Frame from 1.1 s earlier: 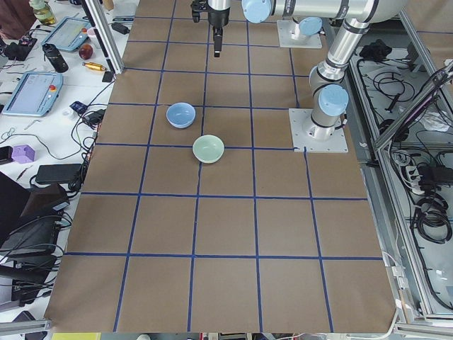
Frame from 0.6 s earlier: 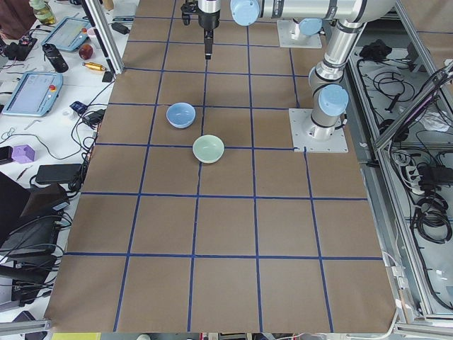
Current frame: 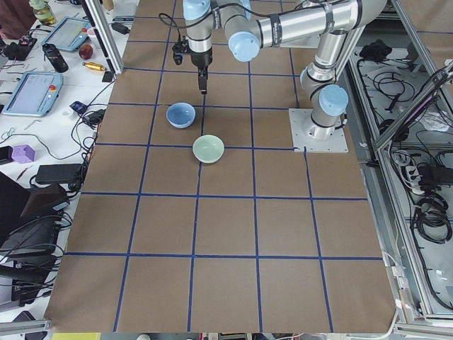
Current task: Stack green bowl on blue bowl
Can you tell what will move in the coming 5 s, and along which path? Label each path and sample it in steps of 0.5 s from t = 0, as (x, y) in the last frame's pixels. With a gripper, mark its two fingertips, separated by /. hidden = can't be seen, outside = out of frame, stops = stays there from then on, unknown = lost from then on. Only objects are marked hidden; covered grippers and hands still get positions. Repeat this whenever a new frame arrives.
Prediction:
green bowl: (208, 149) (208, 149) (208, 149) (208, 149) (208, 149) (208, 148) (199, 134) (189, 117) (178, 100) (178, 103) (179, 107)
robot gripper: (204, 93)/(204, 86) (203, 128)/(204, 121) (203, 156)/(204, 148) (202, 167)/(202, 159) (207, 168)/(207, 160) (205, 164)/(205, 160) (197, 149)/(197, 146) (186, 131)/(186, 128) (175, 113)/(175, 110) (176, 116)/(176, 113) (177, 120)/(177, 117)

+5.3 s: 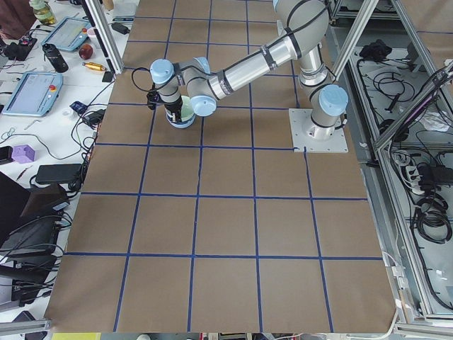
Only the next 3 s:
robot gripper: (178, 122)/(178, 119) (177, 121)/(177, 116) (176, 120)/(177, 113) (181, 109)/(182, 102) (192, 90)/(192, 83) (202, 70)/(202, 63) (208, 59)/(208, 53)

